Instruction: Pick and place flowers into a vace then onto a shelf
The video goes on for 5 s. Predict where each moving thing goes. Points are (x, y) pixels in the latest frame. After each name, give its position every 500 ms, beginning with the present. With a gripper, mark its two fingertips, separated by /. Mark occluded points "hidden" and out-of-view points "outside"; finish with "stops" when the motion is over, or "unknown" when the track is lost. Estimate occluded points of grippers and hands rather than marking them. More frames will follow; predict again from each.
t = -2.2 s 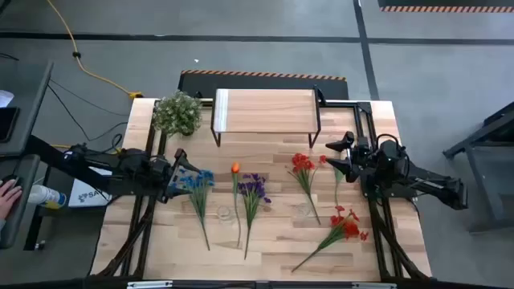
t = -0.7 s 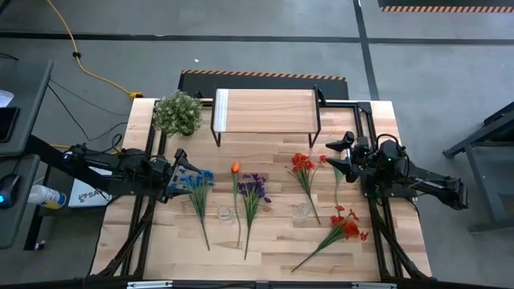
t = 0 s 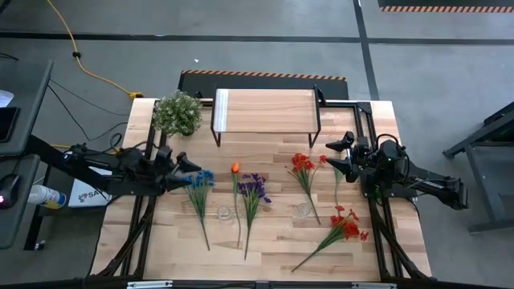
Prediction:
robot's left gripper: (200, 170)/(190, 183) (187, 155)/(169, 166) (175, 145)/(152, 156) (164, 134)/(145, 147) (176, 138)/(163, 148) (176, 144)/(171, 150) (163, 169)/(176, 171) (164, 193)/(181, 200) (167, 208)/(186, 215) (172, 219)/(193, 225) (176, 223)/(197, 228)
robot's right gripper: (326, 158)/(325, 144) (330, 150)/(328, 138) (377, 122)/(368, 111) (403, 124)/(391, 109) (423, 120)/(412, 103) (431, 119)/(421, 102) (424, 120)/(415, 103) stops

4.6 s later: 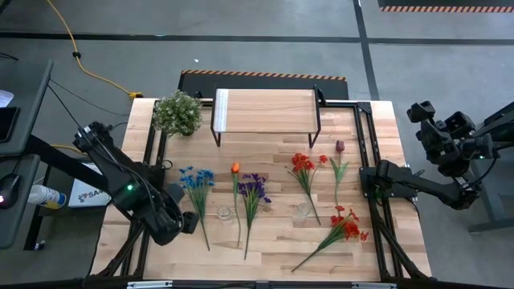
robot's left gripper: (174, 221)/(195, 227) (175, 222)/(196, 226) (173, 214)/(196, 216) (178, 214)/(199, 214) (181, 217)/(202, 215) (188, 211)/(208, 210) (184, 207)/(204, 205) (186, 211)/(205, 207) (182, 211)/(202, 207) (179, 212)/(197, 208) (183, 212)/(193, 210)

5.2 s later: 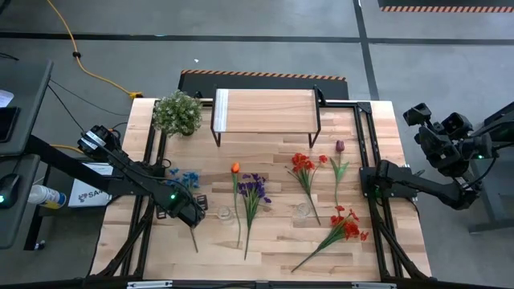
blue flower bunch: (186, 195) (185, 196) (187, 196) (193, 195) (190, 190) (187, 180) (193, 171) (197, 162) (200, 156) (203, 151) (205, 147)
robot's left gripper: (184, 212)/(192, 210) (187, 212)/(191, 211) (190, 213)/(193, 212) (194, 213)/(196, 212) (191, 205)/(194, 205) (189, 196)/(191, 196) (195, 189)/(197, 189) (200, 184)/(202, 184) (205, 173)/(207, 174) (208, 167)/(210, 168) (212, 163)/(214, 164)
robot's right gripper: (418, 127)/(407, 109) (418, 127)/(407, 109) (418, 127)/(407, 109) (417, 127)/(407, 109) (417, 127)/(407, 110) (416, 128)/(405, 110) (411, 128)/(401, 111) (403, 130)/(394, 113) (386, 132)/(377, 120) (362, 134)/(357, 124) (340, 138)/(333, 126)

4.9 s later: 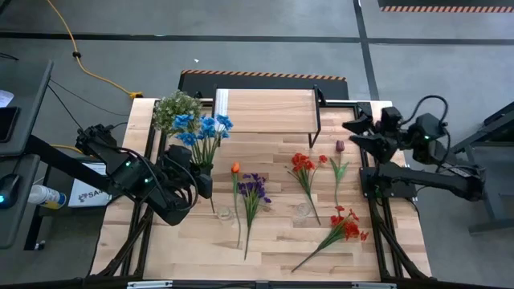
blue flower bunch: (205, 147) (208, 146) (211, 145) (216, 144) (225, 144) (234, 144) (236, 144) (237, 144) (242, 146) stops
robot's left gripper: (212, 164)/(214, 165) (212, 161)/(214, 162) (218, 161)/(220, 162) (225, 163)/(227, 165) (243, 162)/(244, 164) (245, 161)/(247, 163) (246, 161)/(248, 163) (248, 162)/(249, 164) (251, 164)/(252, 166) (254, 164)/(255, 166) (255, 165)/(257, 167)
robot's right gripper: (346, 137)/(338, 125) (325, 152)/(316, 139) (300, 169)/(291, 154) (289, 176)/(281, 162) (265, 192)/(259, 173) (250, 196)/(245, 176) (246, 184)/(245, 163) (245, 178)/(245, 158) stops

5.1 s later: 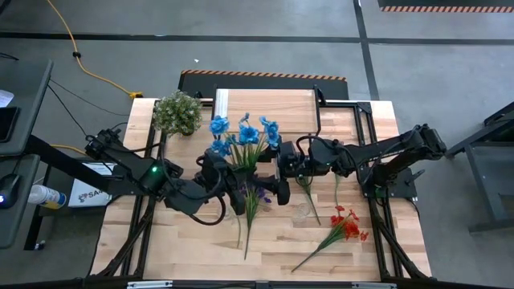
blue flower bunch: (245, 147) (246, 147) (246, 147) (246, 148) (247, 149) (248, 150) (249, 149) (249, 149) (252, 146) (267, 128) (294, 118)
robot's left gripper: (255, 165)/(257, 168) (255, 165)/(257, 168) (256, 167)/(258, 170) (257, 169)/(259, 172) (256, 169)/(261, 177) (255, 169)/(262, 181) (253, 167)/(263, 184) (252, 166)/(262, 185) (244, 173)/(253, 195) (241, 182)/(248, 205) (239, 185)/(246, 207)
robot's right gripper: (245, 180)/(244, 160) (245, 176)/(245, 166) (245, 174)/(245, 173) (245, 173)/(245, 173) (245, 171)/(245, 171) (247, 168)/(247, 168) (251, 163)/(251, 163) (251, 161)/(251, 161) (252, 159)/(252, 159) (264, 147)/(264, 147) (289, 144)/(289, 144)

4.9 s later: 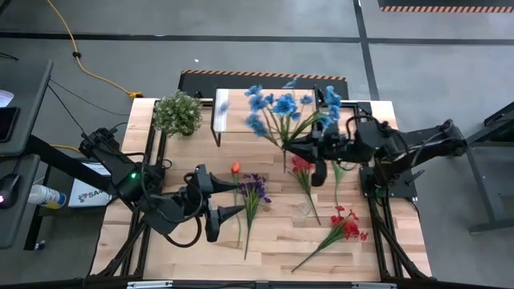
blue flower bunch: (285, 118) (329, 117) (352, 122) (354, 130) (351, 145) (346, 161) (339, 176) (327, 189) (315, 190) (311, 188) (314, 184)
robot's left gripper: (239, 185)/(246, 207) (239, 185)/(246, 207) (238, 184)/(245, 206) (238, 184)/(246, 206) (239, 185)/(246, 207) (239, 185)/(246, 207) (239, 186)/(246, 208) (239, 190)/(246, 212) (238, 200)/(242, 223) (236, 212)/(237, 236) (229, 216)/(230, 241)
robot's right gripper: (282, 144)/(282, 144) (321, 143)/(321, 143) (339, 143)/(339, 143) (340, 150)/(340, 150) (339, 161)/(339, 161) (343, 176)/(343, 176) (336, 187)/(336, 186) (320, 193)/(321, 193) (309, 195)/(310, 195) stops

